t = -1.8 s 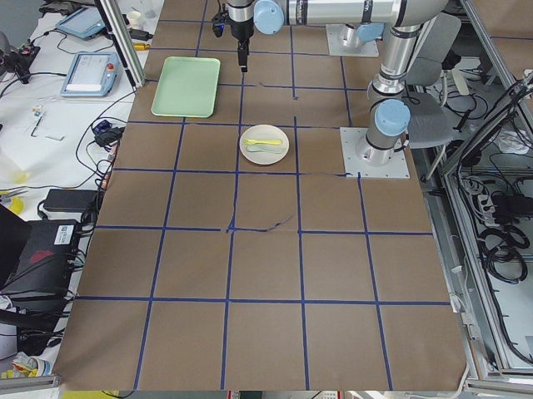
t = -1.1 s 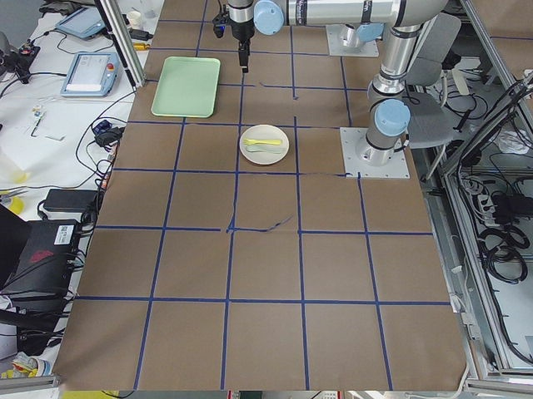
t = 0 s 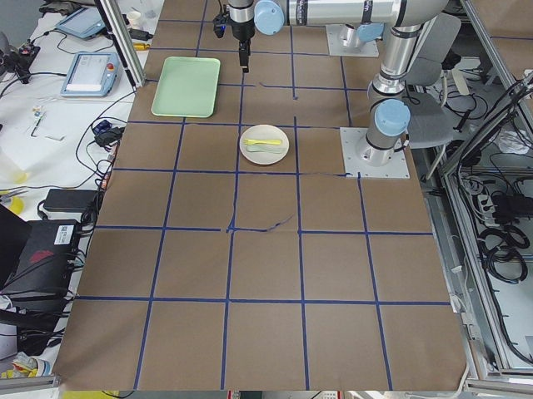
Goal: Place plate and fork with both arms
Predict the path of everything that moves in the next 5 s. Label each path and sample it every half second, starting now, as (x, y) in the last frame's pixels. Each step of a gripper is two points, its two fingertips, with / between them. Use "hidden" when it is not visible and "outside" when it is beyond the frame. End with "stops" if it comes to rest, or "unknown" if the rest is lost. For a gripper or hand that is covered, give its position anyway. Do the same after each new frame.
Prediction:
robot's left gripper: (246, 73)/(247, 57) (247, 73)/(248, 57) (247, 75)/(248, 59) (245, 96)/(247, 79) (249, 134)/(252, 115) (256, 163)/(259, 143) (262, 172)/(265, 155) (264, 172)/(267, 159) (266, 167)/(267, 166) (264, 162)/(264, 161) (260, 153)/(260, 152)

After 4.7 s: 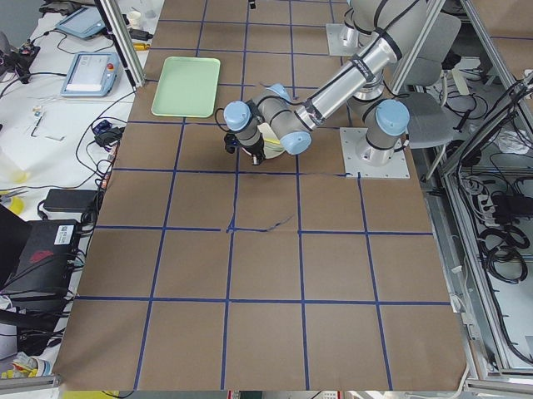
white round plate: (263, 140) hidden hidden hidden hidden hidden (189, 80) stops
yellow plastic fork: (263, 139) hidden hidden hidden hidden hidden hidden hidden hidden (189, 80) (189, 80)
pale green spoon: (264, 146) hidden hidden hidden hidden hidden hidden hidden hidden (192, 86) (192, 86)
robot's left gripper: (263, 159)/(263, 158) (253, 145)/(253, 144) (229, 114)/(229, 113) (209, 98)/(209, 97) (195, 92)/(195, 91) (193, 95)/(193, 94) (193, 95)/(193, 93) (194, 97)/(192, 82) (202, 101)/(202, 84) (220, 106)/(224, 91) (236, 101)/(239, 85)
robot's right gripper: (252, 9)/outside (252, 9)/outside (253, 9)/outside (253, 9)/outside (253, 9)/outside (253, 9)/outside (252, 9)/outside (251, 10)/outside (236, 16)/(236, 4) (219, 28)/(220, 16) (202, 42)/(203, 30)

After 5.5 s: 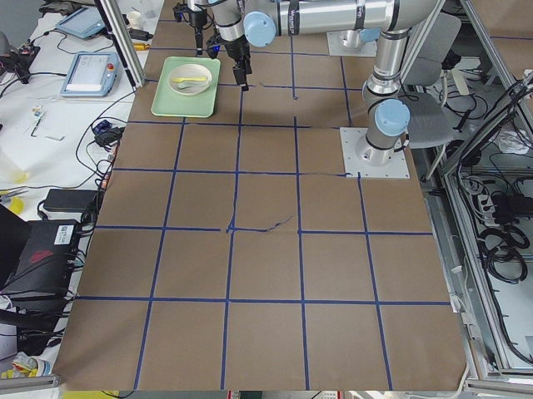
robot's right gripper: (199, 55)/(199, 45) (193, 65)/(192, 58) (190, 71)/(190, 65) (192, 78)/(192, 73) (193, 80)/(193, 75) (195, 81)/(195, 76) (195, 80)/(195, 76) (195, 76)/(195, 76) (195, 77)/(195, 75) stops

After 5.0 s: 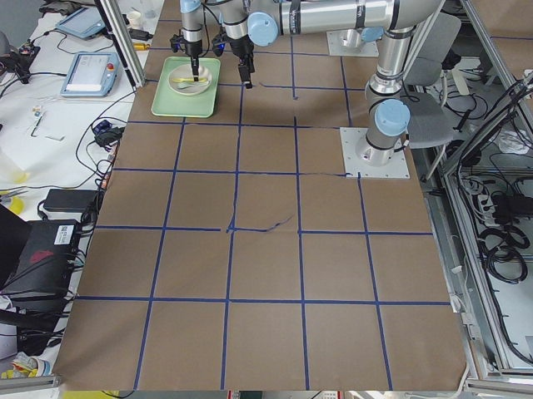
yellow plastic fork: (189, 80) (189, 80) (189, 80) (187, 77) (186, 71) (186, 62) (186, 56) (188, 61) stops
robot's right gripper: (196, 81)/(195, 77) (196, 82)/(196, 76) (196, 81)/(196, 78) (196, 79)/(196, 77) (194, 72)/(194, 70) (192, 59)/(192, 57) (194, 58)/(195, 56) (196, 64)/(196, 62) (196, 64)/(197, 56) (210, 38)/(211, 27) (234, 8)/outside

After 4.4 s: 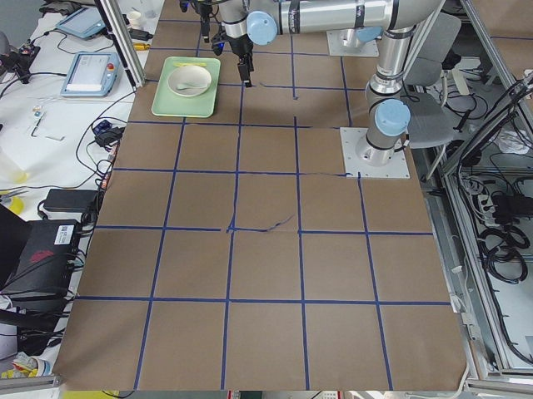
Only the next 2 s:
robot's left gripper: (249, 88)/(251, 73) (243, 89)/(245, 74) (241, 80)/(243, 65) (248, 71)/(249, 56) (254, 66)/(255, 51)
robot's right gripper: (207, 42)/(208, 31) (231, 11)/(231, 0) outside outside (250, 4)/outside

